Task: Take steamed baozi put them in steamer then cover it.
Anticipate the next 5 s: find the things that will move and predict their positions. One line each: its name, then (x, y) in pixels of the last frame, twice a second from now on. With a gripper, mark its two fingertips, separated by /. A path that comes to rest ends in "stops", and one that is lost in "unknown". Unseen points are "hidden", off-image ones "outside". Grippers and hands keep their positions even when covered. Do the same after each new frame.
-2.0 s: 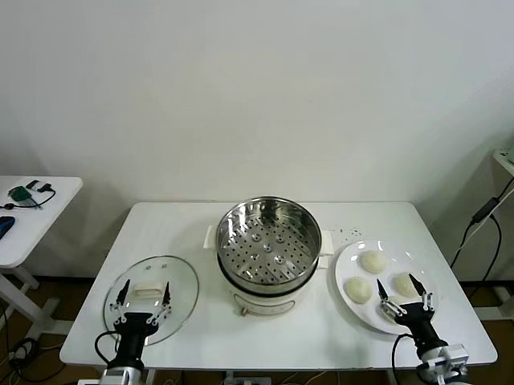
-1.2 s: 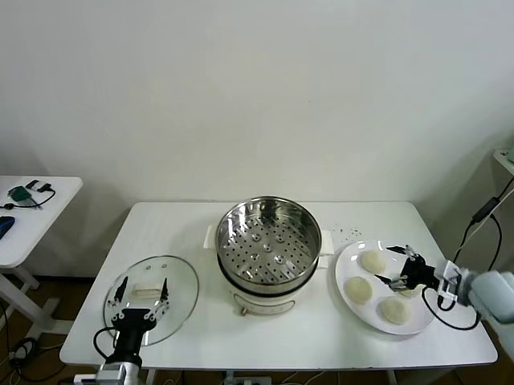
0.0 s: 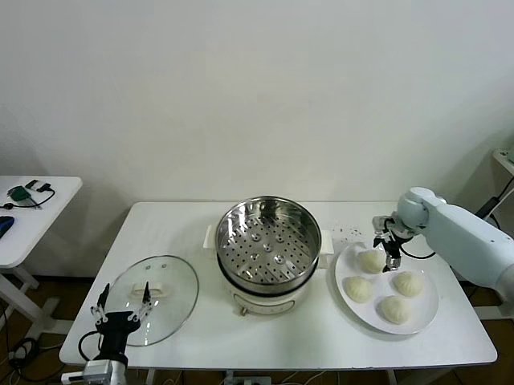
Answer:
white baozi: (373, 261) (372, 260) (368, 244) (335, 204) (290, 200) (267, 218) (268, 226) stops
robot's left gripper: (108, 283)/(146, 281) (106, 284)/(144, 282) (102, 288)/(140, 285) (102, 291)/(140, 288) (104, 290)/(143, 287) (99, 292)/(138, 289) (100, 292)/(139, 290) (98, 297)/(138, 294) (102, 297)/(141, 295) stops
robot's right gripper: (376, 252)/(384, 277) (374, 252)/(381, 272) (359, 222)/(372, 241) (306, 185)/(329, 197) (261, 205)/(287, 208) (257, 225)/(282, 225) (255, 227)/(283, 227) (269, 206)/(300, 209) (321, 198)/(342, 223) (367, 249)/(377, 278) (367, 275)/(373, 303)

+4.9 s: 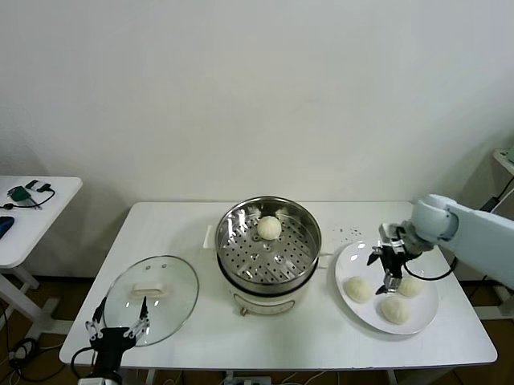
white baozi: (358, 290) (358, 290) (357, 289) (358, 274) (335, 201) (279, 212) (244, 232) (244, 247) (245, 252) stops
robot's left gripper: (105, 297)/(145, 296) (103, 301)/(143, 300) (104, 302)/(143, 301) (103, 303)/(143, 301) (110, 301)/(150, 301) (121, 299)/(160, 301) (119, 300)/(159, 302) (120, 299)/(159, 301) (118, 299)/(157, 301) (115, 300)/(154, 302) (110, 303)/(150, 304)
robot's right gripper: (369, 273)/(375, 302) (362, 281)/(367, 308) (360, 281)/(363, 303) (361, 248)/(363, 269) (320, 183)/(321, 205) (260, 199)/(262, 222) (248, 231)/(251, 253) (249, 236)/(252, 263) (261, 226)/(266, 254) (326, 217)/(335, 246) (380, 268)/(390, 299)

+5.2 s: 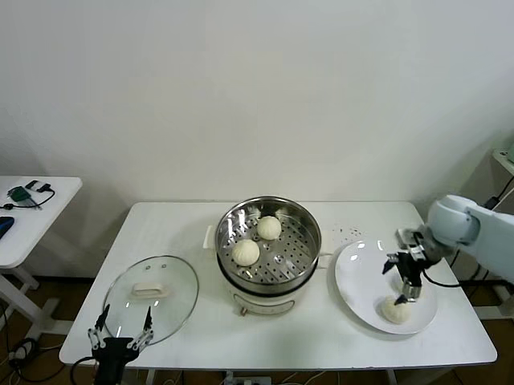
white baozi: (395, 310) (396, 309) (395, 307) (390, 292) (366, 248) (320, 227) (283, 254) (274, 267) stops
robot's right gripper: (393, 284)/(404, 315) (399, 296)/(410, 327) (392, 298)/(401, 323) (389, 286)/(399, 308) (350, 222)/(372, 238) (293, 227)/(320, 230) (267, 267)/(293, 264) (259, 270)/(291, 266) (290, 217)/(320, 231) (378, 223)/(394, 251) (412, 260)/(421, 289)

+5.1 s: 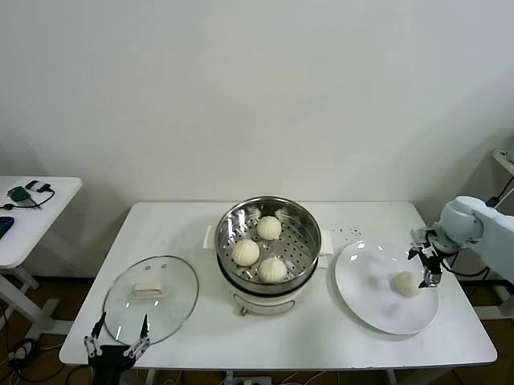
white baozi: (408, 284) (407, 284) (406, 282) (398, 259) (347, 201) (300, 205) (292, 234) (293, 239) (293, 244) stops
robot's left gripper: (106, 311)/(146, 313) (105, 312)/(145, 314) (106, 312)/(146, 314) (110, 309)/(150, 311) (124, 303)/(164, 307) (122, 301)/(162, 306) (120, 300)/(160, 304) (122, 299)/(161, 303) (120, 297)/(159, 301) (115, 290)/(155, 294) (114, 282)/(155, 289)
robot's right gripper: (412, 263)/(421, 291) (408, 271)/(414, 299) (406, 275)/(411, 297) (394, 246)/(397, 266) (341, 192)/(343, 213) (299, 201)/(301, 223) (294, 229)/(298, 250) (294, 232)/(299, 259) (292, 210)/(297, 238) (290, 178)/(284, 208) (317, 169)/(296, 192)

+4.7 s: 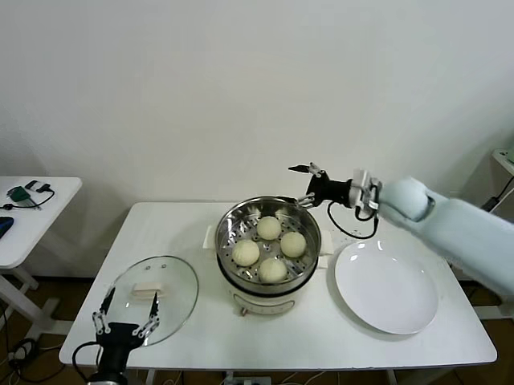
glass lid with white handle: (151, 301) (151, 301) (151, 301) (150, 300) (149, 300) (147, 299) (138, 290) (130, 265) (168, 235) (227, 231) (259, 236)
robot's left gripper: (115, 288)/(156, 292) (113, 277)/(151, 287) (135, 271)/(150, 292) (148, 272)/(153, 292) (147, 261)/(151, 280) (146, 261)/(149, 273) (141, 262)/(142, 264) (119, 232)/(120, 234) (159, 198)/(160, 200) (228, 193)/(228, 195) (269, 198)/(270, 200)
robot's right gripper: (293, 170)/(280, 199) (340, 176)/(315, 194) (391, 210)/(362, 217) (411, 226)/(381, 230) (415, 234)/(384, 237) (414, 237)/(383, 242) (416, 236)/(385, 241) (415, 232)/(384, 238) (414, 231)/(383, 237) (422, 235)/(390, 240) (431, 242)/(399, 247)

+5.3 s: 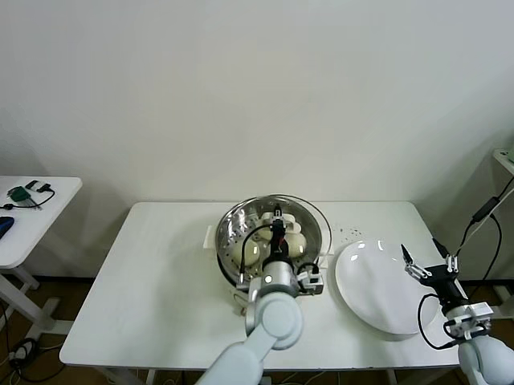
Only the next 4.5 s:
robot's left gripper: (277, 203)/(277, 206) (272, 206)/(272, 209) (268, 206)/(268, 208) (266, 208)/(266, 210) (266, 201)/(267, 214) (259, 205)/(265, 230) (198, 208)/(218, 231) (139, 231)/(176, 241) (117, 259)/(156, 259) (113, 267)/(151, 266)
robot's right gripper: (433, 244)/(401, 249) (433, 246)/(401, 251) (432, 247)/(401, 253) (432, 247)/(401, 253) (436, 245)/(404, 251) (438, 242)/(406, 248) (430, 242)/(398, 248) (420, 247)/(389, 254) (419, 252)/(388, 258) (418, 254)/(387, 260)

